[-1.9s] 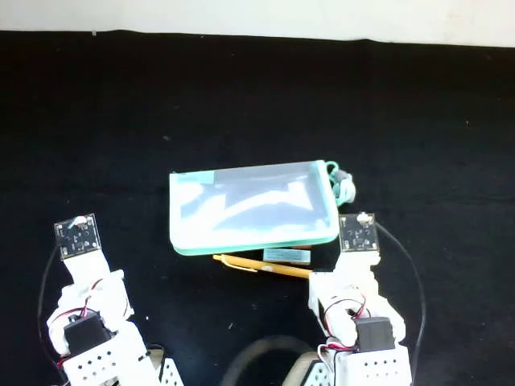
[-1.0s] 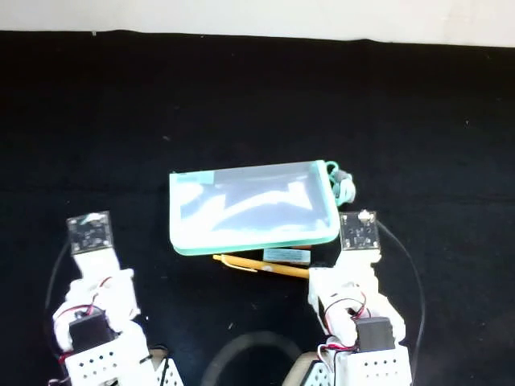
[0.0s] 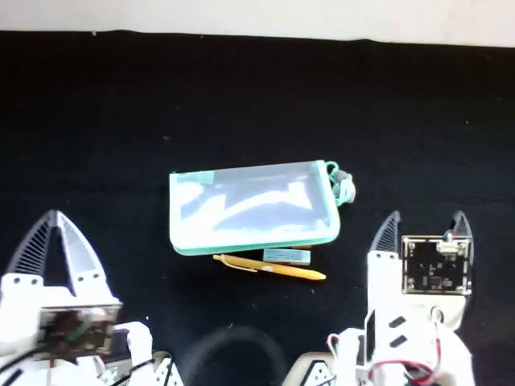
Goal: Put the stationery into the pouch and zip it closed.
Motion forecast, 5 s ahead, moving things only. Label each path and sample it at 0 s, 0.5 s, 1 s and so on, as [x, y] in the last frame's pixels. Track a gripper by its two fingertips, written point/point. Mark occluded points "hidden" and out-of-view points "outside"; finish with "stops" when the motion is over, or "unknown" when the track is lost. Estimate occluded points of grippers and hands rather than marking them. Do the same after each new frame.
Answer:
clear mint zipper pouch: [254, 207] [254, 207] [254, 207] [254, 207] [253, 206] [251, 205] [254, 199] [262, 190] [268, 158] [245, 150] [259, 139]
left gripper: [52, 211]/[58, 211] [109, 179]/[114, 180] [150, 169]/[155, 171] [157, 180]/[162, 183] [158, 182]/[163, 184] [158, 182]/[163, 184] [163, 181]/[167, 184] [171, 181]/[175, 183] [199, 168]/[204, 170] [186, 132]/[192, 134] [212, 175]/[216, 179]
right gripper: [397, 211]/[460, 211] [359, 189]/[412, 185] [335, 181]/[377, 175] [331, 189]/[368, 184] [338, 191]/[373, 187] [342, 194]/[363, 191] [348, 178]/[359, 176] [359, 148]/[367, 146] [360, 122]/[369, 119] [327, 106]/[335, 102] [312, 74]/[319, 70]

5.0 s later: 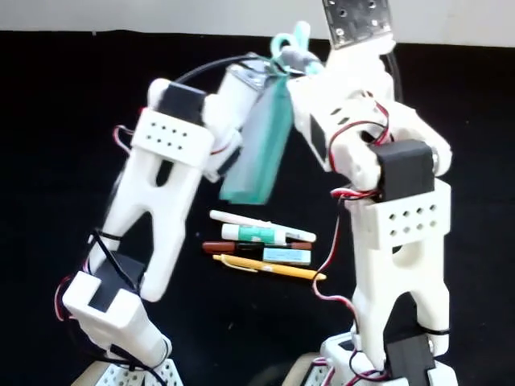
clear mint zipper pouch: [259, 139] [245, 144] [229, 152] [210, 163] [194, 173] [179, 184] [159, 193] [138, 203] [124, 211] [112, 219] [105, 204]
left gripper: [212, 175]/[216, 179] [178, 165]/[183, 167] [159, 160]/[165, 161] [150, 158]/[156, 160] [134, 157]/[140, 158] [104, 159]/[110, 160] [57, 177]/[67, 174] [9, 194]/[24, 188] [6, 188]/[17, 183] [14, 177]/[19, 172] [77, 194]/[87, 195]
right gripper: [312, 74]/[319, 70] [269, 79]/[276, 73] [248, 80]/[255, 73] [243, 79]/[249, 72] [227, 86]/[234, 79] [197, 105]/[205, 97] [166, 127]/[173, 119] [135, 148]/[141, 140] [118, 146]/[124, 138] [105, 138]/[111, 129] [103, 141]/[109, 132]

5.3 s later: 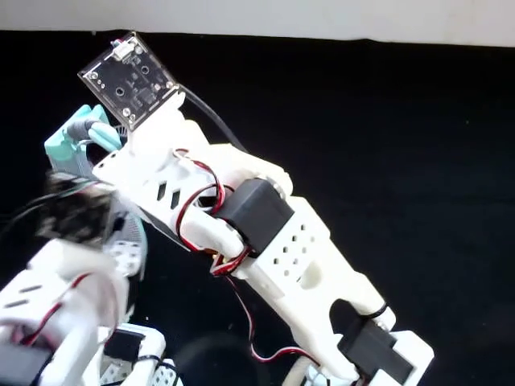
clear mint zipper pouch: [101, 195] [128, 191] [136, 194] [139, 199] [99, 214] [89, 217] stops
left gripper: [114, 205]/[128, 208] [93, 230]/[100, 230] [70, 221]/[77, 221] [47, 204]/[54, 204] [9, 240]/[10, 225] [0, 234]/[0, 220] [1, 213]/[13, 199] [3, 191]/[28, 175] [0, 205]/[17, 183] [5, 206]/[16, 190] [14, 205]/[20, 200]
right gripper: [101, 142]/[108, 133] [135, 141]/[141, 133] [128, 146]/[135, 138] [112, 152]/[119, 144] [84, 170]/[90, 162] [78, 175]/[84, 166] stops

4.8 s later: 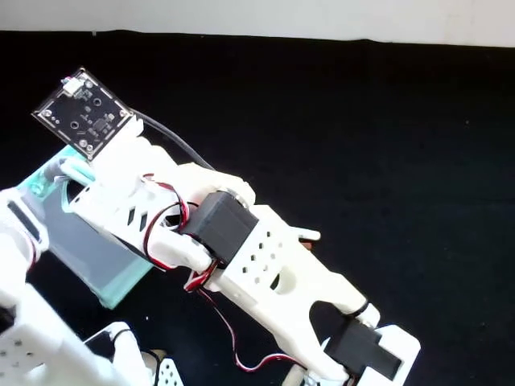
clear mint zipper pouch: [89, 217] [90, 226] [99, 226] [103, 225] [103, 225] [103, 225] [103, 224] [100, 224] [111, 217] [88, 203] [88, 174]
left gripper: [12, 203]/[18, 197] [17, 208]/[22, 204] [23, 207]/[27, 203] [25, 206]/[30, 202] [25, 206]/[30, 202] [25, 206]/[30, 202] [25, 206]/[30, 202] [19, 210]/[24, 206] [31, 191]/[36, 187] [20, 162]/[25, 158] [26, 127]/[31, 123]
right gripper: [76, 175]/[83, 167] [78, 177]/[84, 169] [128, 144]/[134, 137] [172, 116]/[178, 110] [193, 106]/[200, 101] [208, 101]/[214, 96] [222, 96]/[229, 91] [218, 106]/[243, 95] [196, 150]/[232, 131] [216, 159]/[255, 140] [234, 165]/[276, 147]

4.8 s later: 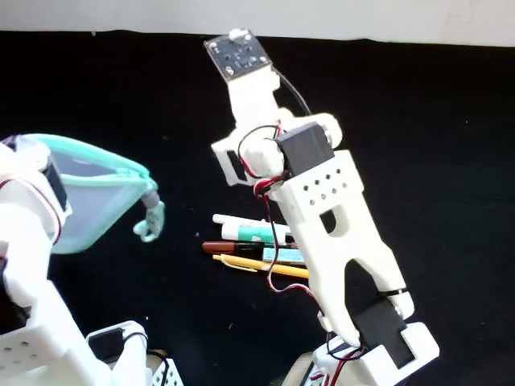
clear mint zipper pouch: [81, 190] [98, 150] [105, 166] [98, 184] [92, 202] [95, 209] [120, 180] [149, 153] [178, 126] [142, 137] [129, 149]
left gripper: [18, 142]/[24, 139] [36, 103]/[42, 100] [53, 120]/[59, 117] [45, 143]/[51, 140] [38, 166]/[43, 163] [42, 175]/[47, 173] [74, 141]/[80, 139] [104, 108]/[109, 105] [133, 75]/[138, 72] [90, 92]/[96, 90] [72, 113]/[78, 111]
right gripper: [231, 162]/[273, 144] [240, 170]/[281, 151] [240, 177]/[280, 158] [240, 181]/[279, 162] [240, 184]/[278, 165] [240, 184]/[278, 165] [240, 184]/[278, 165] [263, 178]/[305, 163] [286, 172]/[331, 161] [291, 170]/[337, 161] [291, 178]/[335, 169]

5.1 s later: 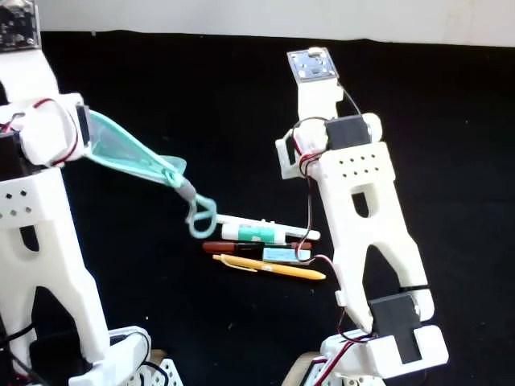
clear mint zipper pouch: [129, 151] [152, 150] [155, 157] [143, 144] [145, 152] [142, 150] [146, 146] [148, 138] [92, 132] [87, 142] [148, 118]
left gripper: [71, 117]/[76, 115] [90, 145]/[96, 144] [95, 141]/[101, 140] [88, 133]/[93, 130] [84, 134]/[90, 132] [80, 127]/[86, 127] [95, 121]/[101, 123] [91, 115]/[97, 114] [30, 119]/[35, 116] [22, 138]/[26, 134] [92, 108]/[97, 105]
right gripper: [291, 180]/[335, 170] [291, 180]/[335, 170] [291, 180]/[335, 170] [294, 179]/[341, 170] [295, 179]/[341, 170] [295, 179]/[341, 170] [295, 179]/[341, 170] [295, 179]/[341, 170] [292, 180]/[339, 170] [278, 195]/[322, 181] [262, 240]/[291, 222]

